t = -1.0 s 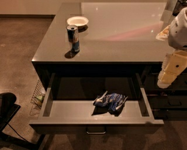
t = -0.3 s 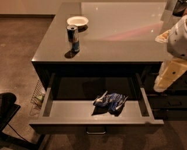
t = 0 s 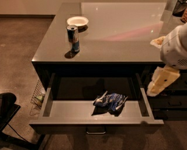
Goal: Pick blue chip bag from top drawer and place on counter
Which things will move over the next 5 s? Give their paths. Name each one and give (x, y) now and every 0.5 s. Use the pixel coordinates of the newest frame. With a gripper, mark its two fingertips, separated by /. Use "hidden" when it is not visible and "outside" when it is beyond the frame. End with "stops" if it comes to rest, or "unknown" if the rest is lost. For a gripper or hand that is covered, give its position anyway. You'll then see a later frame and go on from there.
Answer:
blue chip bag: (110, 101) (110, 101) (110, 101) (110, 101) (110, 101) (110, 101) (110, 101) (110, 103) (109, 108) (110, 104) (116, 90)
robot gripper: (150, 94)/(151, 43) (142, 95)/(145, 45) (135, 97)/(137, 48) (119, 100)/(121, 59) (109, 105)/(110, 68) (111, 110)/(110, 75) (112, 110)/(109, 77) (109, 113)/(106, 84) (105, 115)/(102, 96) (105, 108)/(103, 97) (109, 90)/(107, 83)

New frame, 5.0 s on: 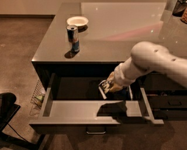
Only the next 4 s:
blue chip bag: (116, 90) (124, 74) (129, 55) (135, 32) (136, 15) (131, 17) (126, 19) (121, 23) (113, 34)
robot gripper: (109, 90)/(107, 83) (117, 73)/(114, 67) (124, 57)/(122, 49) (129, 32)/(127, 25) (129, 14)/(129, 6) (125, 16)/(125, 8) (121, 18)/(121, 10) (117, 22)/(117, 14) (115, 29)/(117, 24)

